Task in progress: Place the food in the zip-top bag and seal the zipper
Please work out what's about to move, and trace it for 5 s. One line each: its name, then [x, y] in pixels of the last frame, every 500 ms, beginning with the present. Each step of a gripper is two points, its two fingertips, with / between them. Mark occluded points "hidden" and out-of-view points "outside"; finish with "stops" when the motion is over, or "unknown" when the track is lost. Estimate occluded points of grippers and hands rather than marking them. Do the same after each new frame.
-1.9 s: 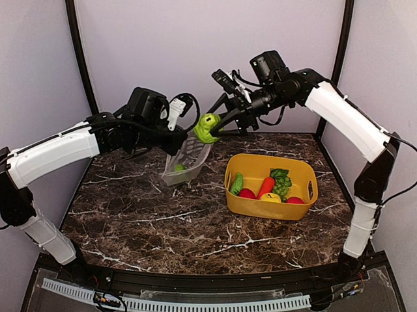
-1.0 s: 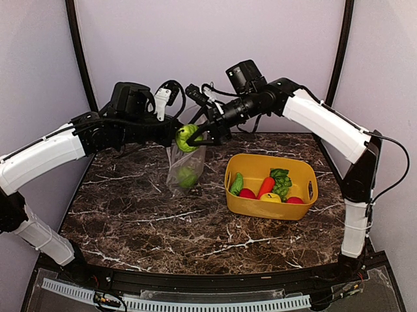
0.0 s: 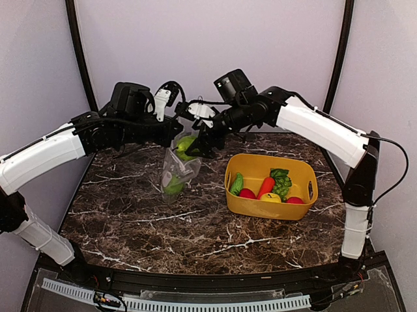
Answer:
clear zip-top bag: [180, 166] [188, 165] [191, 162] [187, 161] [176, 162] [180, 158] [183, 155] stops
light green fruit: [187, 148] [185, 152] [185, 153] [181, 161] [167, 178] [170, 174] stops
green apple: [173, 185] [193, 182] [197, 182] [194, 184] [182, 186] [180, 171] [180, 163] stops
robot's left gripper: [181, 128]/[182, 128] [182, 130]/[183, 130] [187, 133]/[187, 134] [186, 136]/[187, 136] [156, 114]/[156, 114] [177, 130]/[178, 130] [184, 136]/[184, 137] [184, 136]/[184, 137] [184, 136]/[184, 136] [184, 137]/[185, 137] [186, 140]/[187, 140]
robot's right gripper: [187, 154]/[194, 129] [202, 154]/[202, 131] [202, 179]/[196, 158] [200, 161]/[200, 159] [175, 129]/[175, 128] [190, 176]/[187, 167] [235, 146]/[234, 131] [271, 159]/[274, 150] [269, 180]/[273, 174] [267, 187]/[273, 179] [258, 187]/[264, 179]

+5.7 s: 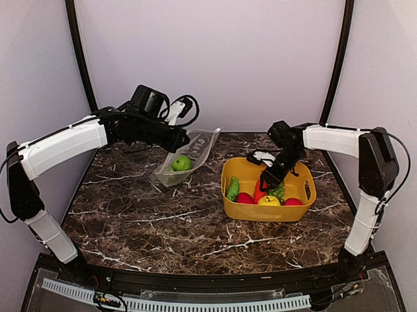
toy carrot with leaves: [263, 186] [258, 185] [251, 184] [251, 184] [251, 184] [250, 184] [248, 184] [248, 184] [249, 185] [247, 167] [243, 127]
robot's left gripper: [189, 141]/[189, 142] [189, 142]/[190, 142] [189, 142]/[190, 142] [190, 142]/[191, 143] [191, 143]/[191, 143] [191, 143]/[191, 143] [192, 145]/[192, 145] [191, 145]/[192, 145] [191, 145]/[192, 145] [195, 143]/[195, 143] [197, 135]/[197, 135]
robot's right gripper: [262, 189]/[268, 181] [256, 193]/[266, 187] [249, 187]/[256, 183] [253, 171]/[258, 167] [247, 181]/[257, 176] [244, 183]/[249, 179] [250, 165]/[253, 163] [247, 182]/[255, 176] [245, 187]/[253, 182] [248, 172]/[253, 168] [242, 132]/[246, 127]

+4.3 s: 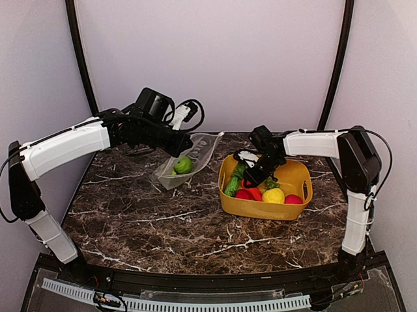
clear zip-top bag: [188, 160] [191, 157] [194, 155] [196, 155] [188, 149] [181, 143] [182, 146] [178, 157] stops
light green fruit: [173, 176] [174, 176] [177, 179] [182, 185] [180, 183] [178, 182] [177, 180] [169, 180] [168, 179] [169, 180] [172, 181]
green apple: [182, 165] [185, 165] [189, 167] [195, 171] [189, 170] [184, 168] [187, 164] [186, 167] stops
toy carrot with leaves: [250, 185] [245, 146] [235, 110] [212, 93] [200, 121] [187, 149] [187, 168] [183, 177] [182, 177] [184, 178] [185, 180]
red round fruit: [242, 197] [242, 197] [242, 197] [242, 197] [242, 197] [242, 197] [242, 197] [242, 197] [242, 197] [236, 204] [221, 221]
yellow round fruit: [273, 198] [267, 200] [263, 201] [263, 201] [263, 201] [263, 201] [263, 201] [263, 201] [263, 201] [257, 212] [244, 230]
yellow plastic basket: [265, 187] [265, 187] [265, 187] [265, 187] [265, 187] [265, 187] [265, 187] [265, 187] [265, 187] [260, 197] [249, 213]
green cucumber: [231, 187] [233, 186] [234, 186] [235, 186] [235, 186] [235, 186] [235, 186] [235, 186] [235, 186] [230, 193] [221, 206]
green grape bunch: [272, 186] [273, 188] [274, 189] [274, 189] [274, 189] [274, 189] [274, 189] [274, 189] [274, 189] [271, 202] [261, 218]
red round fruit: [293, 201] [292, 202] [292, 202] [292, 202] [292, 202] [292, 202] [292, 202] [292, 202] [292, 202] [287, 217] [277, 236]
robot's left gripper: [192, 145]/[192, 146] [197, 138]/[198, 138] [197, 132]/[198, 132] [200, 129]/[200, 129] [186, 120]/[186, 120] [177, 118]/[178, 118] [173, 115]/[173, 115] [166, 134]/[167, 134] [169, 129]/[169, 129] [171, 131]/[171, 132] [173, 134]/[173, 135]
robot's right gripper: [246, 185]/[252, 181] [247, 145]/[251, 140] [236, 92]/[238, 88] [211, 81]/[214, 80] [197, 102]/[204, 98] [209, 102]/[223, 89] [261, 142]/[276, 125] [283, 192]/[288, 172] [266, 159]/[274, 145] [266, 182]/[271, 169] [261, 188]/[265, 172]

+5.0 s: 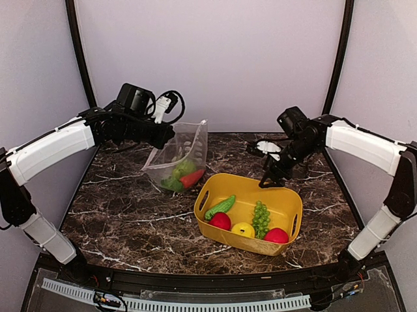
red round fruit: [220, 222] [221, 223] [220, 223] [218, 221] [217, 198] [195, 155] [187, 140] [186, 137] [188, 136] [184, 160] [179, 181]
robot's right gripper: [260, 186]/[264, 170] [239, 209]/[236, 191] [228, 226]/[221, 207] [224, 231]/[219, 215] [225, 209]/[220, 191] [202, 165]/[199, 145] [190, 149]/[191, 130] [189, 146]/[192, 127] [191, 145]/[198, 124] [191, 145]/[200, 122] [193, 162]/[193, 138]

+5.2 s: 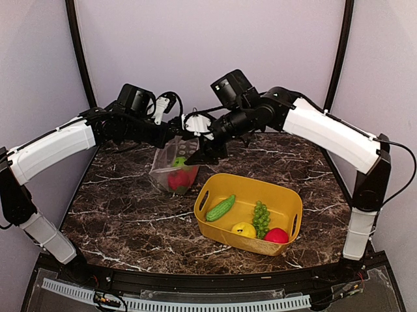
clear zip-top bag: [177, 161] [177, 161] [176, 170] [178, 175] [179, 171] [179, 166] [178, 166] [178, 166] [177, 166] [177, 166] [174, 162]
light green fruit: [176, 184] [176, 184] [165, 203] [169, 211] [170, 210] [170, 209] [171, 211] [171, 211] [171, 211] [171, 211] [162, 198]
green apple: [181, 165] [180, 167] [182, 189] [184, 196] [185, 194] [185, 193] [186, 194] [186, 194] [186, 194] [185, 194] [178, 183]
toy carrot with leaves: [186, 179] [186, 180] [178, 194] [184, 194] [185, 192] [186, 191] [187, 193] [187, 193] [187, 193] [186, 192] [179, 186]
red round fruit: [179, 180] [179, 181] [166, 179] [173, 187] [174, 187] [175, 187] [175, 188] [174, 189] [174, 189] [173, 189] [167, 181]
yellow round fruit: [244, 231] [244, 231] [244, 231] [244, 231] [244, 231] [244, 231] [244, 231] [243, 230] [238, 224] [236, 199] [229, 164]
robot's left gripper: [173, 135]/[174, 135] [174, 136]/[174, 136] [170, 131]/[170, 131] [167, 130]/[168, 130] [165, 129]/[166, 129] [165, 132]/[166, 132] [163, 138]/[164, 139] [163, 139]/[163, 139] [163, 140]/[164, 140] [164, 139]/[164, 139] [157, 109]/[157, 109]
robot's right gripper: [186, 164]/[184, 141] [176, 178]/[174, 167] [163, 142]/[163, 141] [167, 151]/[168, 140] [212, 147]/[213, 129] [247, 203]/[245, 187] [247, 224]/[242, 206] [248, 233]/[242, 217] [245, 232]/[242, 220] [243, 206]/[242, 193] [237, 163]/[237, 148]

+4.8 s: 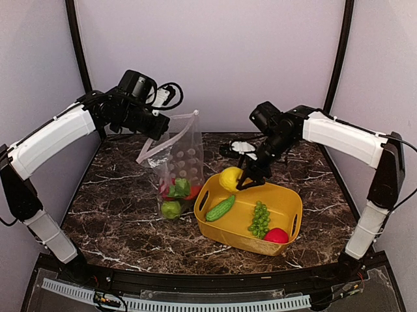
clear zip-top bag: [177, 164] [171, 159] [171, 161] [170, 162] [171, 158] [172, 159] [174, 158] [172, 160] [169, 163] [171, 167] [175, 159]
light green fruit: [171, 209] [151, 184] [149, 179] [149, 179] [150, 179] [150, 179] [150, 179] [149, 181] [149, 183] [156, 197] [166, 186]
green apple: [185, 193] [170, 172] [169, 166] [169, 166] [171, 168] [172, 168] [172, 169] hidden hidden hidden hidden
toy carrot with leaves: [185, 190] [171, 181] [170, 179] [170, 179] [171, 179] [171, 179] [171, 180] [171, 179] [169, 178] [174, 183] [185, 177]
red round fruit: [171, 188] [162, 174] [162, 172] [162, 172] [158, 170] [160, 168] [160, 167] [159, 168] [157, 169] [161, 179] [178, 171]
yellow round fruit: [232, 179] [225, 147] [206, 125] [191, 134] [192, 137] [190, 142] [177, 166] [172, 171] [170, 166] [186, 168] [192, 159]
robot's left gripper: [166, 128]/[166, 128] [166, 120]/[166, 121] [180, 132]/[180, 133] [180, 131]/[180, 131] [180, 130]/[181, 130] [182, 133]/[183, 134] [182, 131]/[183, 132] [182, 131]/[183, 131] [182, 131]/[183, 131] [168, 119]/[169, 120] [171, 124]/[171, 124]
robot's right gripper: [239, 188]/[238, 174] [234, 155]/[234, 140] [212, 136]/[213, 122] [195, 145]/[197, 131] [195, 147]/[199, 134] [192, 146]/[202, 130] [195, 144]/[201, 127] [192, 164]/[190, 147] [177, 166]/[177, 163] [168, 142]/[168, 141] [183, 150]/[183, 133]

